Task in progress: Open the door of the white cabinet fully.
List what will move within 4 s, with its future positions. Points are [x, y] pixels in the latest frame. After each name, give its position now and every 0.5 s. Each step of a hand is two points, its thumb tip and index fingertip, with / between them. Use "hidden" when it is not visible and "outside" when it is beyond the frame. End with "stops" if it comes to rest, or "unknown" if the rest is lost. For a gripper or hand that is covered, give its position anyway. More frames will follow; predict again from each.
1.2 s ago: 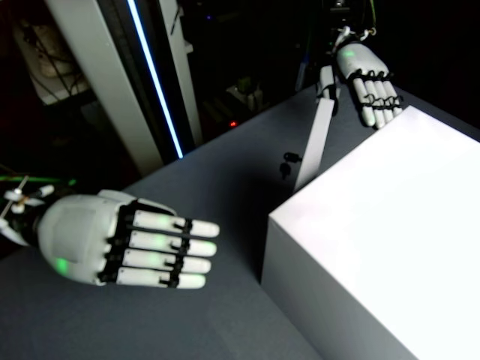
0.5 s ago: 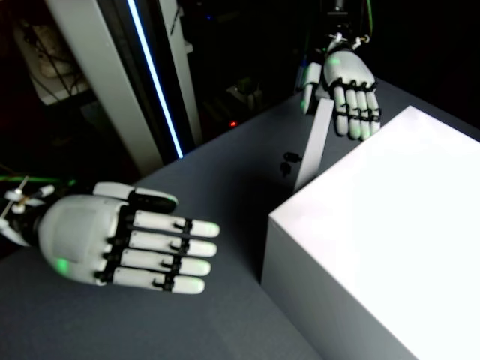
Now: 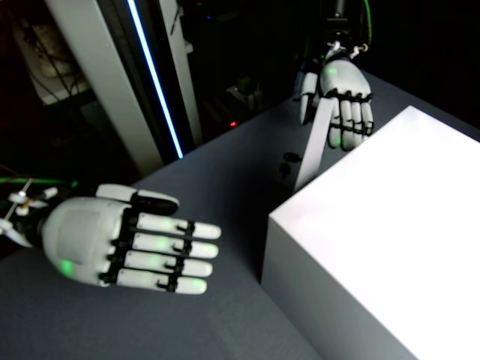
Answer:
white cabinet door: [308, 166] [296, 166] [285, 167] [273, 169] [261, 173] [248, 179] [233, 187] [229, 191] [229, 191]
right robot hand: [303, 124]/[334, 147] [289, 126]/[316, 152] [279, 128]/[299, 155] [268, 131]/[282, 158] [256, 134]/[266, 158] [244, 137]/[250, 158] [232, 141]/[233, 159] [239, 139]/[234, 162] [280, 121]/[297, 145]

